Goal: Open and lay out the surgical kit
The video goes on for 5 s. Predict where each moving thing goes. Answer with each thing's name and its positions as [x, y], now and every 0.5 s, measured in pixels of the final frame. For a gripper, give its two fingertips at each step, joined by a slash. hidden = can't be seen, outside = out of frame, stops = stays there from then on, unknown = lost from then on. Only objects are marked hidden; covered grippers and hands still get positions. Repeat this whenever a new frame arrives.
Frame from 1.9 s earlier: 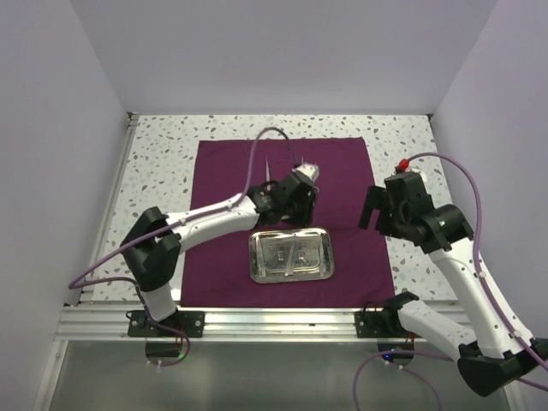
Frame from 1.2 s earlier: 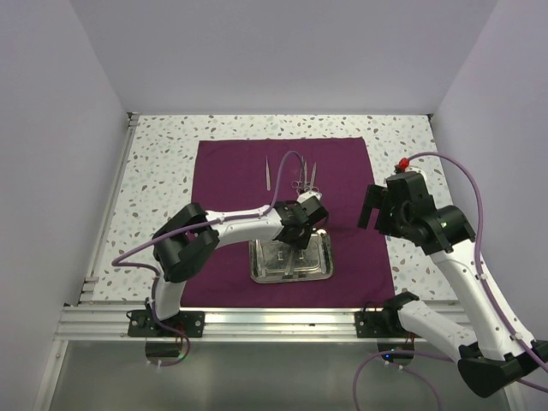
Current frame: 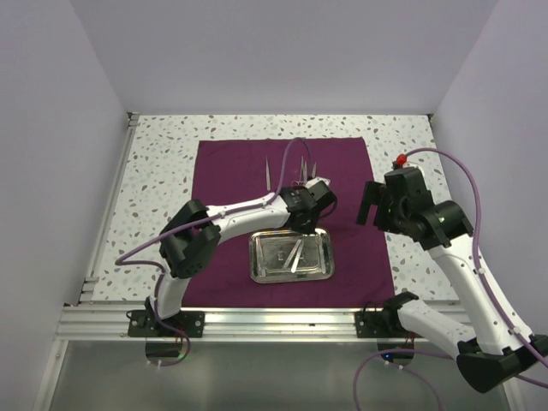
steel scalpel handle: [297, 256] [310, 253] [321, 251] [322, 248] [316, 246] [302, 220] [241, 189] [217, 180] stops
robot's left gripper: [307, 229]/[307, 229] [308, 222]/[308, 222] [304, 227]/[317, 230] [315, 228]/[324, 230] [320, 231]/[320, 231] [313, 209]/[313, 209] [231, 162]/[231, 162] [212, 165]/[227, 166] [239, 201]/[250, 201] [253, 246]/[260, 247] [255, 248]/[261, 248]
robot's right gripper: [359, 217]/[392, 224] [359, 216]/[391, 224] [361, 217]/[393, 225] [367, 220]/[401, 227] [369, 220]/[403, 226] [366, 216]/[400, 222] [361, 208]/[394, 216] [357, 207]/[390, 215] [349, 208]/[381, 215] [352, 210]/[384, 216] [355, 215]/[387, 221]

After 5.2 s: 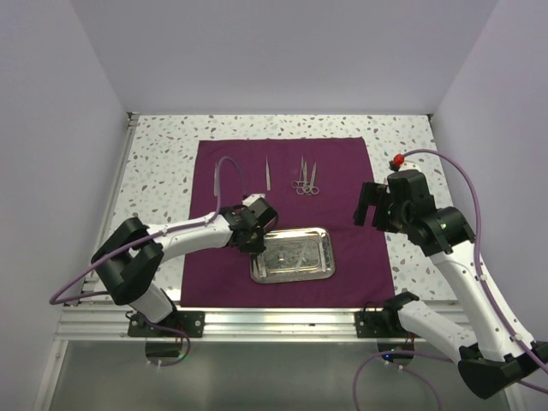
steel tweezers: [259, 258] [259, 259] [260, 233] [261, 182] [264, 169] hidden [262, 169] stops
steel tweezers: [262, 259] [263, 259] [265, 257] [265, 256] [265, 256] [265, 256] [265, 256] [265, 255] [269, 240] [276, 167] [272, 167]
robot's left gripper: [254, 249]/[260, 249] [262, 247]/[262, 247] [272, 222]/[272, 222] [263, 166]/[263, 166] [265, 161]/[268, 161] [259, 182]/[272, 183] [262, 234]/[272, 236] [267, 239]/[274, 240] [281, 213]/[281, 213] [277, 148]/[277, 148] [258, 162]/[268, 162]

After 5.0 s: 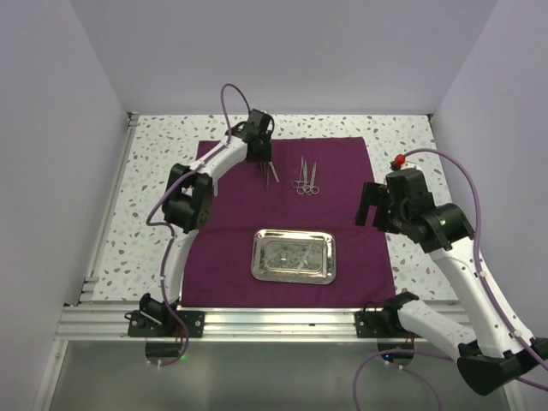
steel scalpel handle: [304, 259] [304, 259] [304, 259] [303, 259] [302, 259] [301, 259] [294, 259] [270, 223] [223, 185] stops
robot's left gripper: [258, 160]/[268, 160] [304, 214]/[312, 217] [309, 233]/[316, 236] [312, 239]/[318, 242] [314, 237]/[319, 238] [311, 239]/[312, 239] [308, 239]/[308, 239] [275, 197]/[275, 197] [225, 165]/[225, 165] [210, 159]/[237, 159] [302, 204]/[319, 209]
robot's right gripper: [357, 217]/[390, 223] [353, 212]/[385, 219] [364, 226]/[397, 233] [367, 229]/[399, 236] [367, 229]/[400, 235] [367, 229]/[400, 236] [366, 229]/[399, 235] [363, 225]/[396, 231] [363, 221]/[395, 228] stops

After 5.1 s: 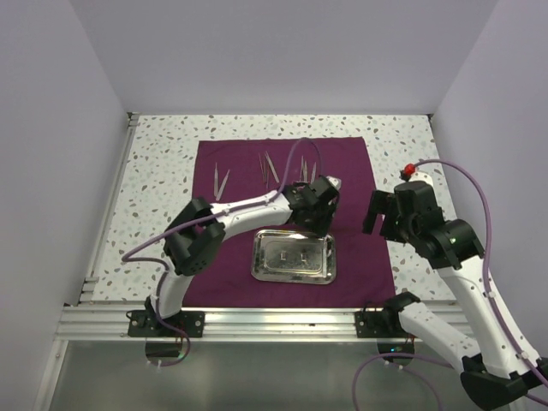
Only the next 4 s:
steel scalpel handle: [325, 259] [325, 259] [325, 259] [322, 262] [316, 265] [280, 229] [240, 199] [218, 186] [218, 187]
robot's left gripper: [310, 226]/[325, 231] [313, 235]/[327, 240] [323, 239]/[330, 242] [325, 241]/[325, 241] [326, 243]/[326, 243] [290, 214]/[290, 214] [229, 165]/[229, 165] [212, 166]/[222, 166] [193, 154]/[208, 153]
robot's right gripper: [365, 222]/[398, 229] [370, 229]/[404, 235] [373, 230]/[407, 236] [376, 226]/[410, 231] [375, 226]/[410, 230] [372, 222]/[407, 227] [360, 209]/[394, 216] [351, 199]/[383, 205] [345, 178]/[376, 186]

